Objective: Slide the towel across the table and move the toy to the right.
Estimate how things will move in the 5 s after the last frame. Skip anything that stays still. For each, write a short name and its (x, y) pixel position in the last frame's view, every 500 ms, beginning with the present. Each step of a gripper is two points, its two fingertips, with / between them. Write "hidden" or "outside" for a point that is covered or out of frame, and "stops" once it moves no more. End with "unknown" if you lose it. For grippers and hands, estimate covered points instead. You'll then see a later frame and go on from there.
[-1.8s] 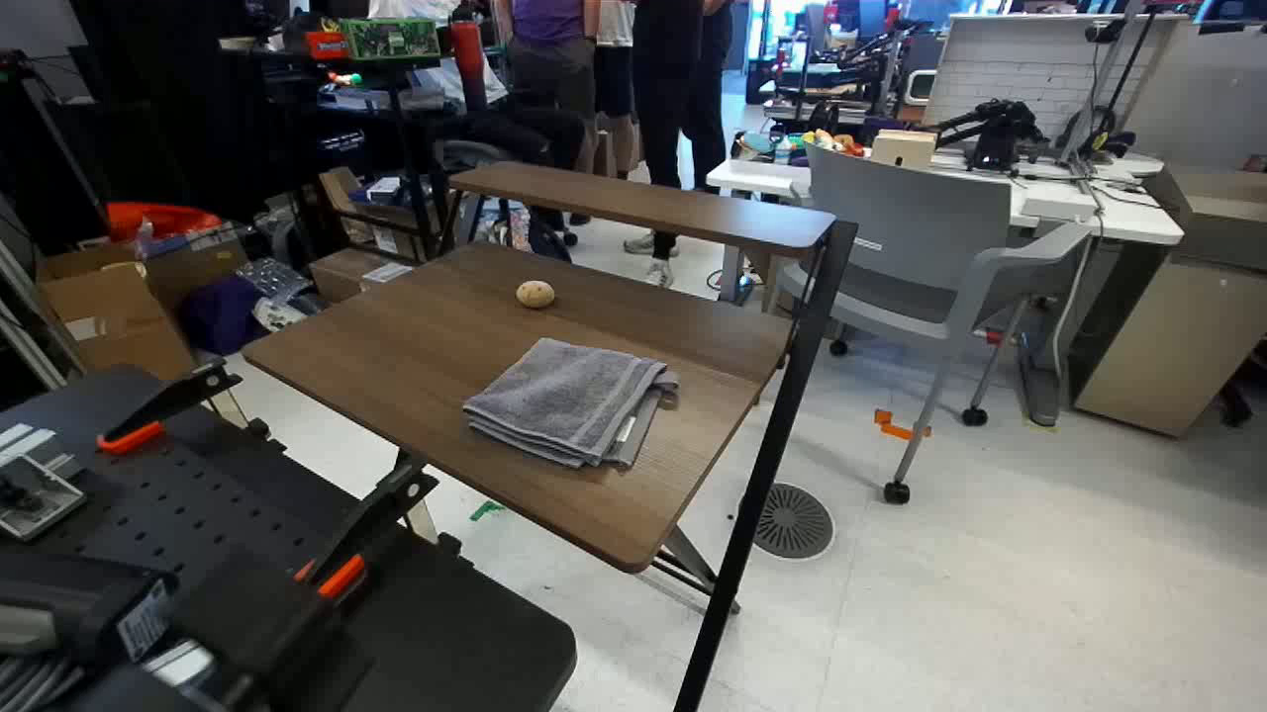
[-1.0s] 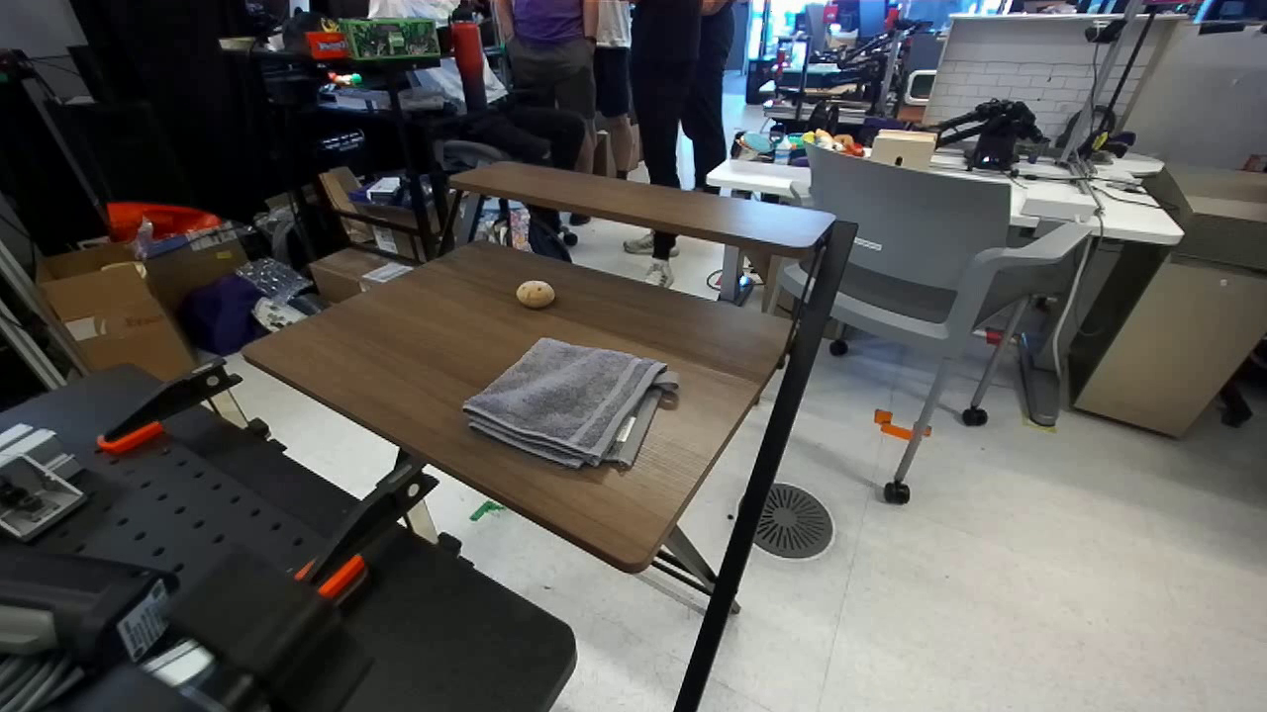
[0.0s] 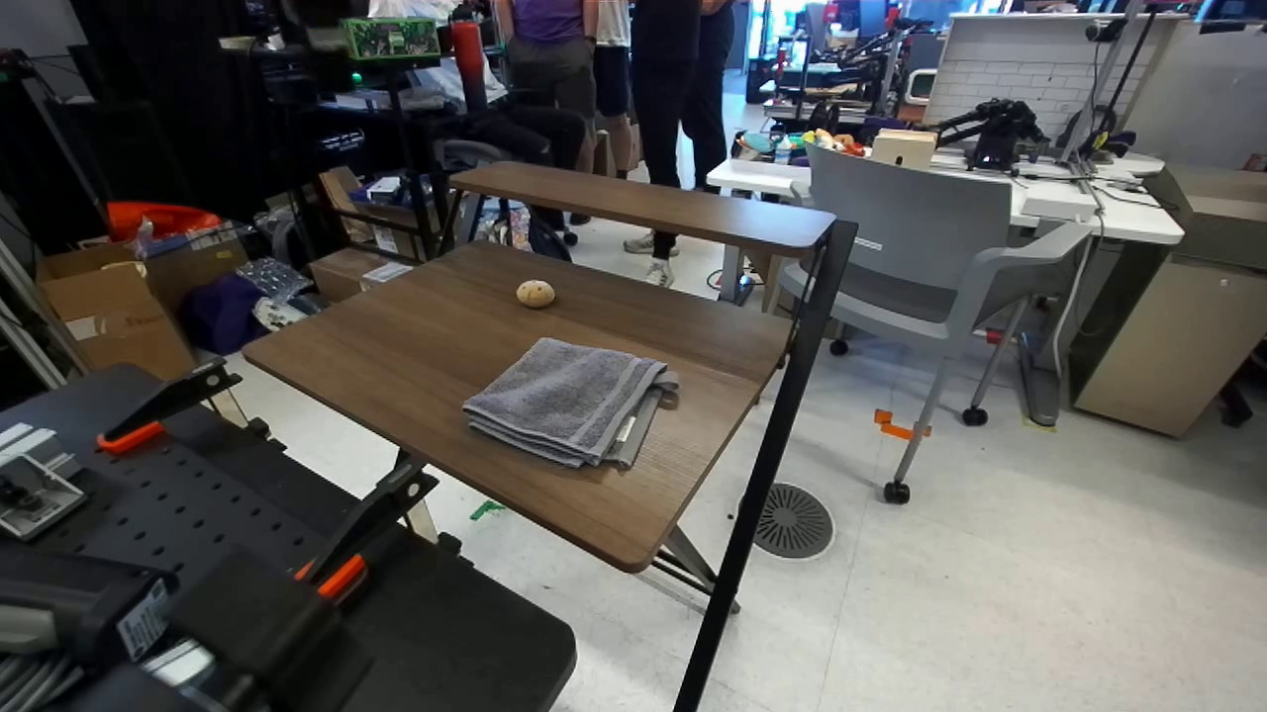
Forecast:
gray folded towel: (570, 401) (570, 401) (570, 401) (570, 401) (570, 401) (570, 401) (564, 397) (557, 392) (585, 398) (635, 366) (657, 338)
gripper: (340, 88)/(306, 44) (462, 178)/(431, 134) (492, 197)/(467, 154) (574, 297)/(567, 258) (603, 352)/(601, 314) (610, 366)/(606, 328) (594, 398)/(591, 360) (563, 401)/(562, 361) (585, 412)/(594, 374) (639, 389)/(657, 351) (648, 339)/(670, 300)

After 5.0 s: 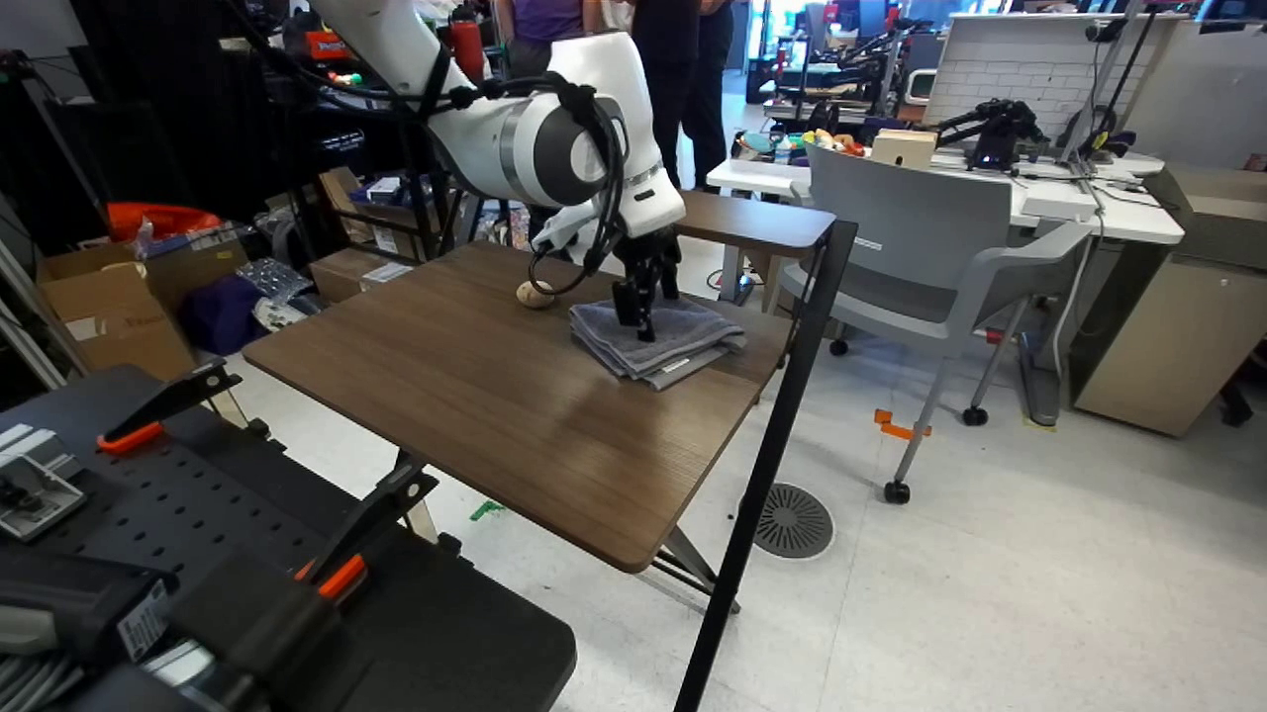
gray folded towel: (657, 338) (639, 344) (626, 364) (618, 380) (630, 382) (632, 399) (611, 412) (563, 418) (531, 414) (513, 400) (495, 387)
gripper: (648, 339)/(670, 300) (629, 361)/(649, 325) (619, 400)/(621, 362) (616, 399)/(620, 361) (628, 404)/(636, 370) (639, 425)/(631, 391) (623, 441)/(601, 402) (563, 454)/(535, 413) (559, 436)/(537, 392) (519, 426)/(503, 382) (510, 418)/(493, 376)

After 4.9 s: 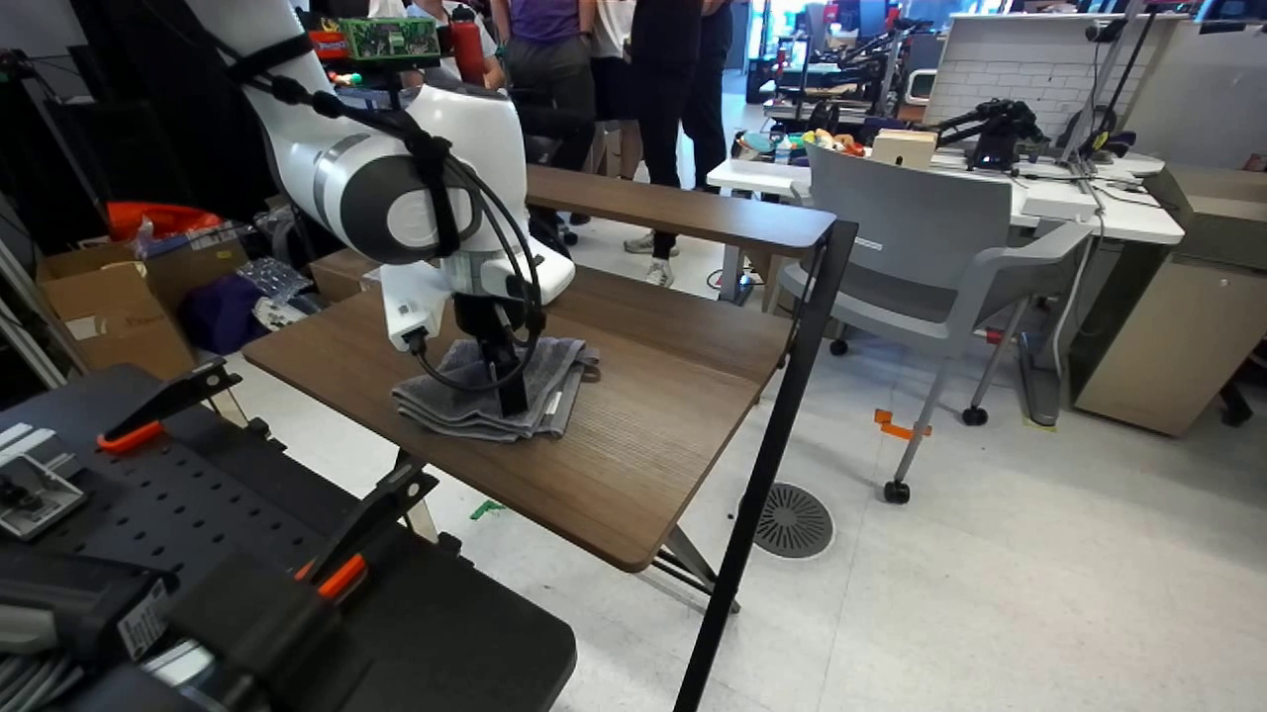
gray folded towel: (497, 388) (483, 383) (470, 379) (454, 372) (427, 354) (403, 335) (419, 322) (436, 309) (424, 321) (418, 344) (478, 361)
gripper: (508, 420)/(491, 378) (510, 402)/(490, 363) (496, 393)/(475, 357) (461, 406)/(439, 371) (387, 390)/(361, 357) (421, 359)/(399, 327) (440, 348)/(419, 315) (453, 322)/(437, 285) (447, 338)/(430, 303) (418, 372)/(391, 342) (495, 389)/(479, 355)

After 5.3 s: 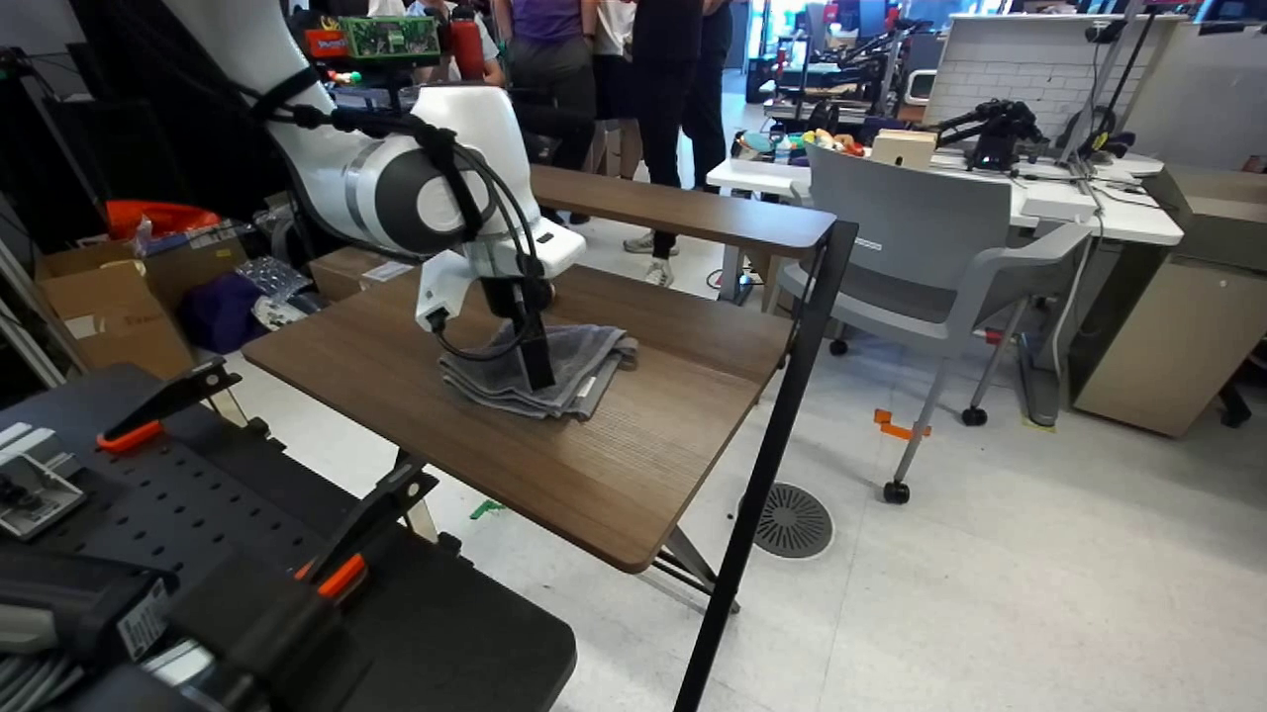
gray folded towel: (536, 370) (598, 382) (600, 382) (607, 378) (640, 361) (671, 352) (653, 374) (567, 377) (460, 370) (419, 363) (421, 354)
gripper: (547, 398)/(537, 363) (601, 408)/(605, 369) (601, 388)/(601, 349) (592, 393)/(595, 354) (634, 381)/(644, 340) (668, 376)/(675, 334) (654, 400)/(639, 359) (609, 443)/(573, 403) (475, 412)/(442, 369) (425, 397)/(393, 354) (439, 337)/(409, 292)

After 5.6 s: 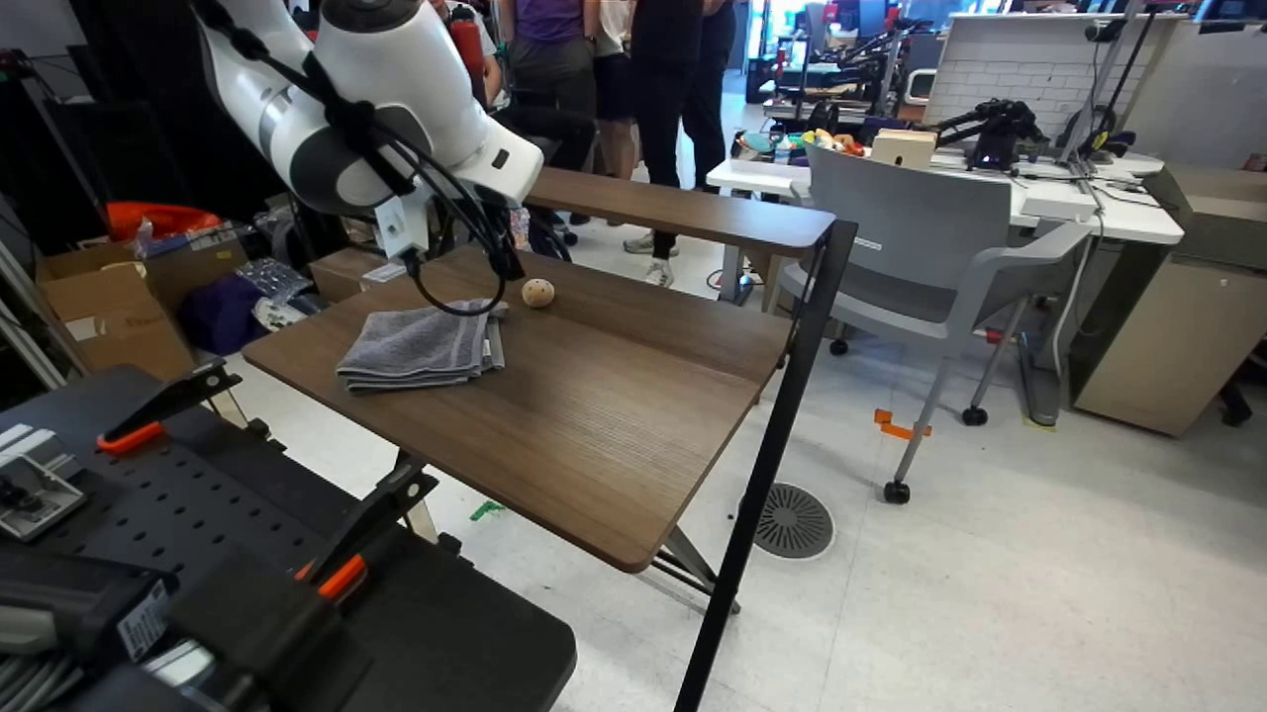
gripper: (517, 275)/(498, 225) (519, 281)/(500, 233) (515, 299)/(506, 255) (506, 303)/(500, 261) (511, 309)/(483, 277) (523, 304)/(493, 272) (527, 278)/(495, 246) (536, 278)/(505, 248) (552, 288)/(523, 258) (551, 302)/(526, 274) (534, 290)/(525, 279)

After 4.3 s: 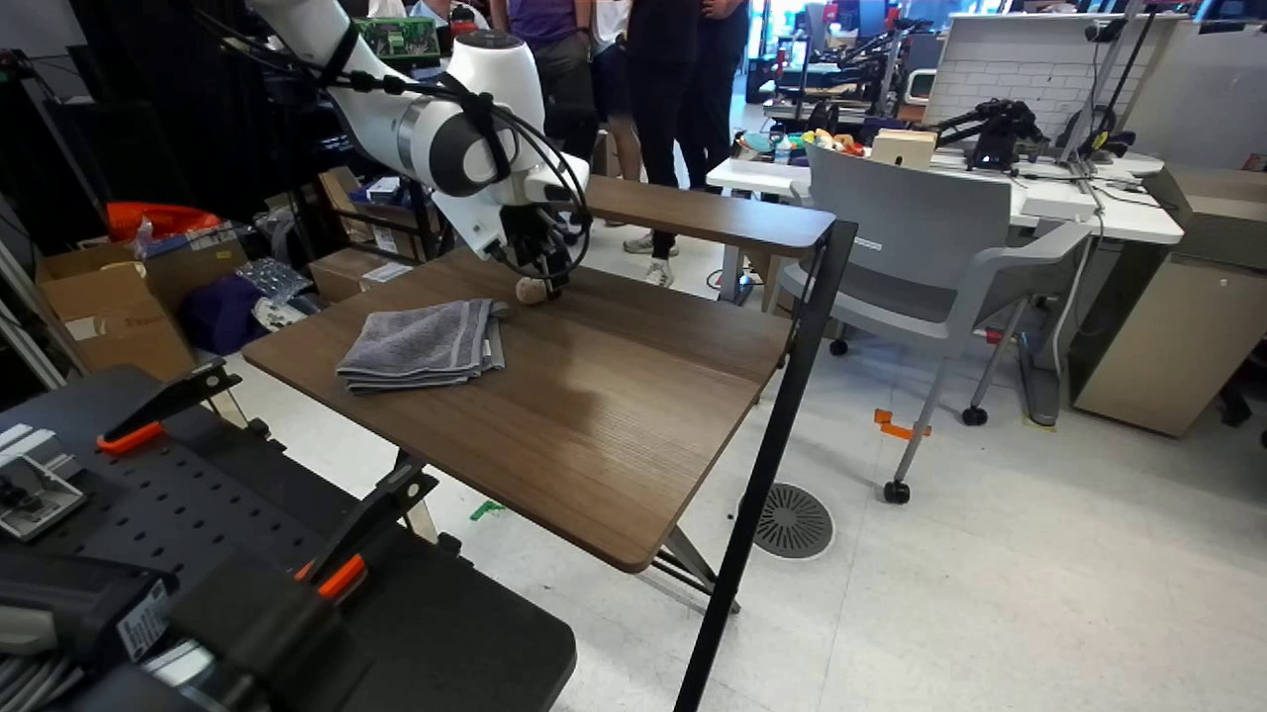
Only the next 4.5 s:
tan spotted plush toy: (533, 291) (524, 287) (509, 285) (520, 293) (516, 298) (508, 299) (504, 299) (524, 300) (633, 321) (669, 336)
gripper: (555, 296)/(527, 266) (545, 298)/(528, 279) (527, 280)/(527, 279) (538, 276)/(533, 270) (539, 298)/(522, 274) (530, 301)/(508, 272) (519, 306)/(503, 285) (525, 306)/(521, 300) (641, 332)/(637, 329) (682, 336)/(678, 334)

